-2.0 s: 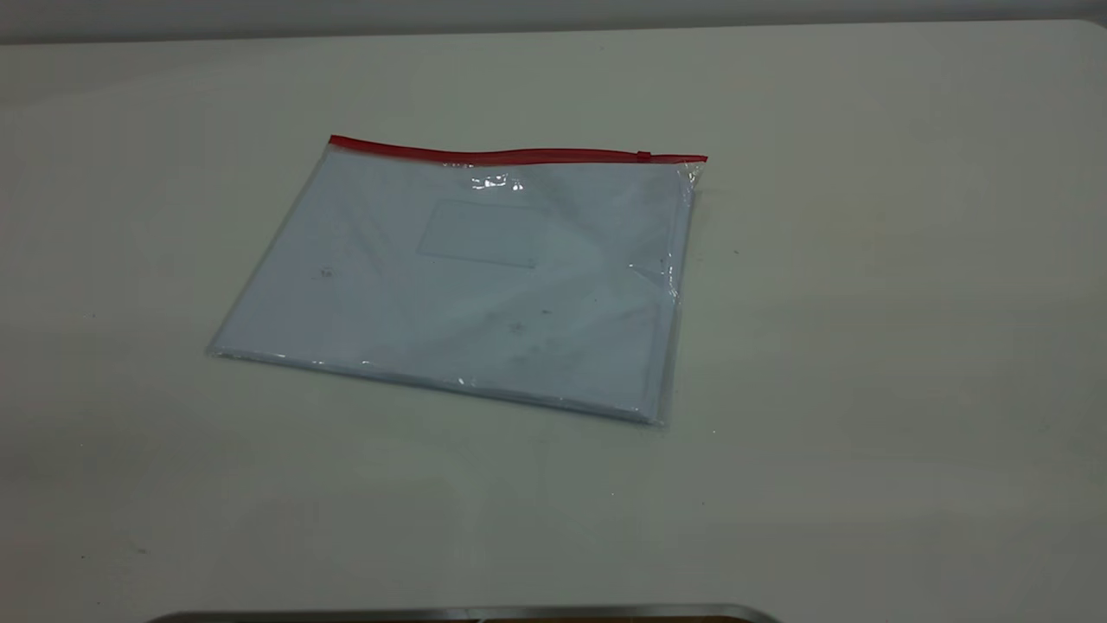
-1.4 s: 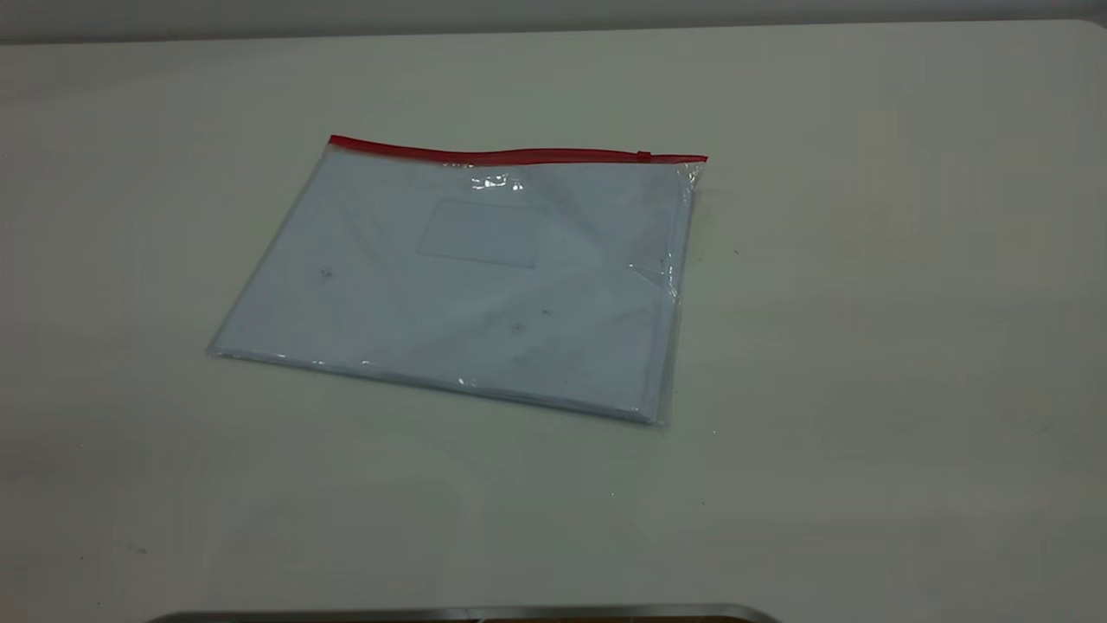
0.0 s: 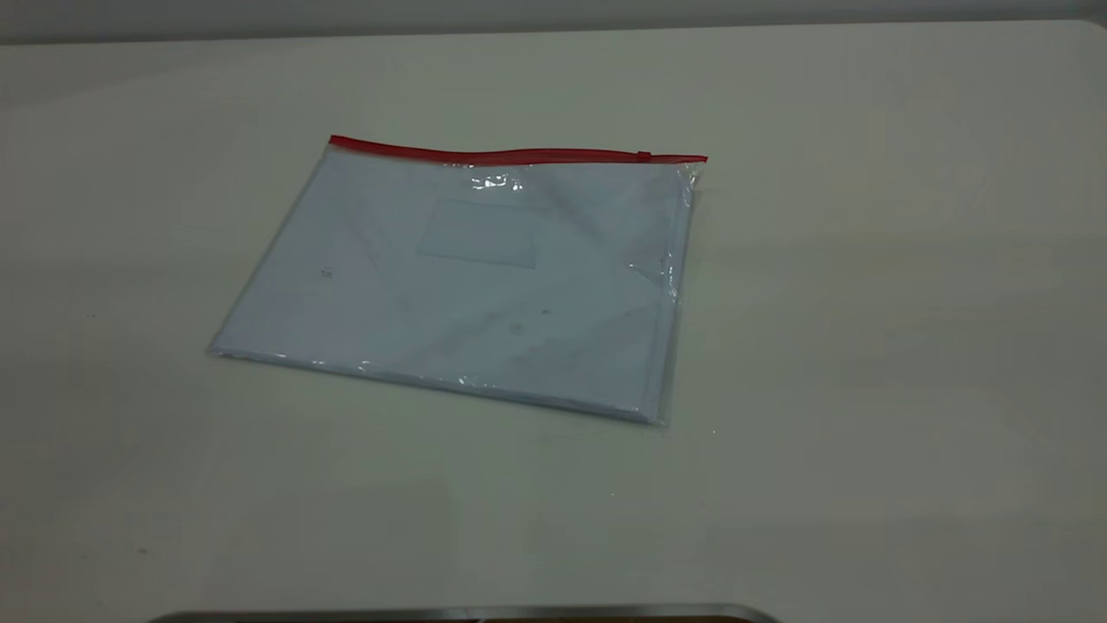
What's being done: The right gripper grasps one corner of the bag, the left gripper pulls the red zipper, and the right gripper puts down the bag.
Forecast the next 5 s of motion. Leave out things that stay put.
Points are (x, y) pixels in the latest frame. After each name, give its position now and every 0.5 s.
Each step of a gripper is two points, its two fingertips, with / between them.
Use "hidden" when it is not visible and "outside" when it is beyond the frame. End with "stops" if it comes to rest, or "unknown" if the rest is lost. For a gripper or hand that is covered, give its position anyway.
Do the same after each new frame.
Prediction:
clear document bag with red zipper: (474, 275) (474, 275) (474, 275) (474, 275) (473, 274) (513, 349) (547, 396) (492, 252) (474, 229) (464, 237) (459, 240)
robot's left gripper: outside outside outside outside outside outside (320, 52)/(364, 57) (452, 17)/(478, 22) (498, 12)/(513, 20) (528, 13)/(538, 18) (530, 14)/(536, 17)
robot's right gripper: outside (1082, 8)/outside (793, 82)/(835, 104) (725, 127)/(756, 140) (633, 189)/(664, 197) (595, 204)/(596, 205) (632, 168)/(633, 167) (564, 74)/(566, 74) (557, 78)/(559, 78) (538, 92)/(540, 91) (536, 92)/(538, 91)

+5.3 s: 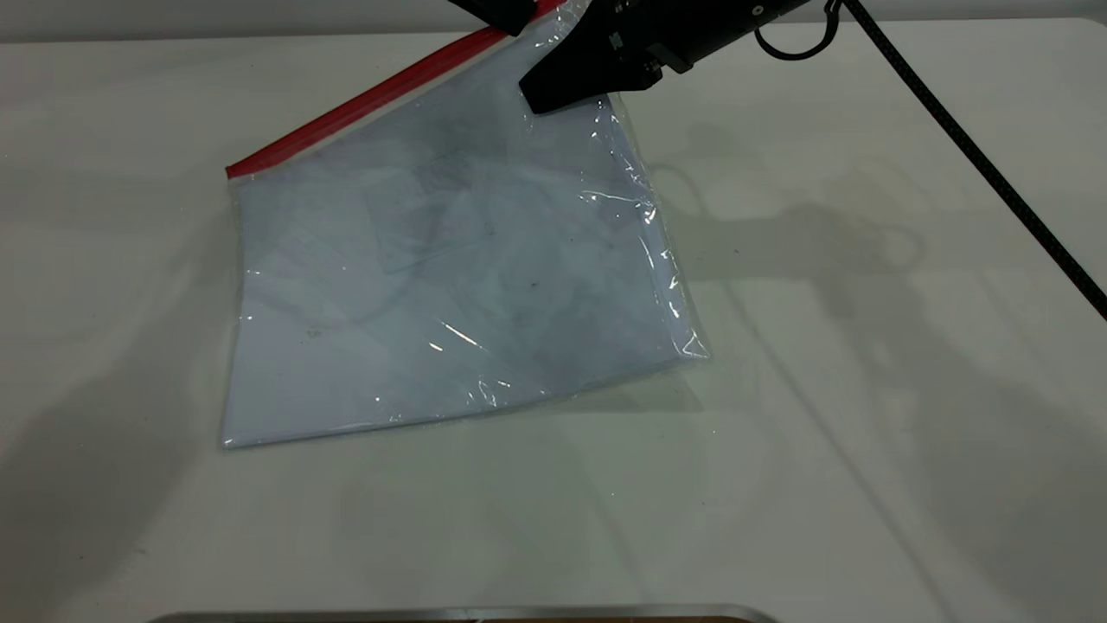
clear document bag with red zipper: (457, 241) (457, 241) (463, 233) (505, 195) (508, 172) (510, 150) (544, 186) (562, 234) (564, 265) stops
robot's left gripper: (530, 14)/(536, 16) (531, 14)/(535, 16) (535, 11)/(536, 12) (511, 9)/(512, 10) (407, 42)/(408, 43) (281, 67)/(283, 67) (250, 67)/(253, 68) outside outside outside outside
robot's right gripper: (535, 92)/(536, 91) (533, 89)/(535, 89) (541, 75)/(543, 74) (585, 36)/(587, 35) outside outside outside (672, 159)/(691, 162) (832, 151)/(868, 150) outside outside

